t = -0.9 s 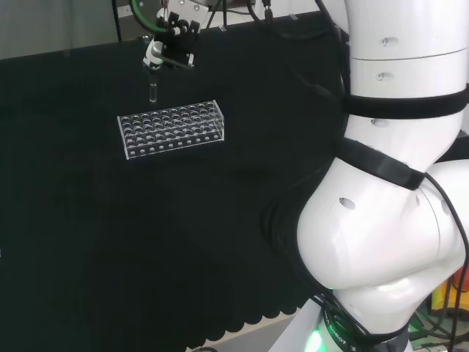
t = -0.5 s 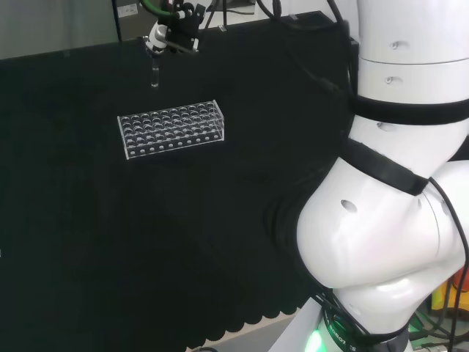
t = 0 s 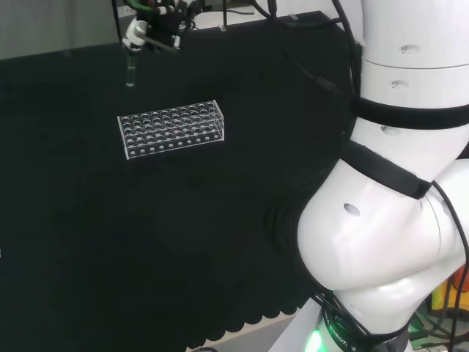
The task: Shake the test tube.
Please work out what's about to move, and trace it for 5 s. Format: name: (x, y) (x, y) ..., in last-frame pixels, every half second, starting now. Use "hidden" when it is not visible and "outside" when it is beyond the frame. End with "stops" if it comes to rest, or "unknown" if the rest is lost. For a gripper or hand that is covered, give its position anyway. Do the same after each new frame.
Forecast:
clear glass test tube: (132, 67) (117, 62) (180, 52) (259, 39) (236, 43) (163, 55) (152, 57) (191, 52) (230, 46) (213, 55) (163, 68)
robot's hand: (132, 48) (118, 44) (182, 34) (260, 23) (235, 28) (160, 37) (153, 39) (213, 32) (253, 26) (213, 39) (162, 49)

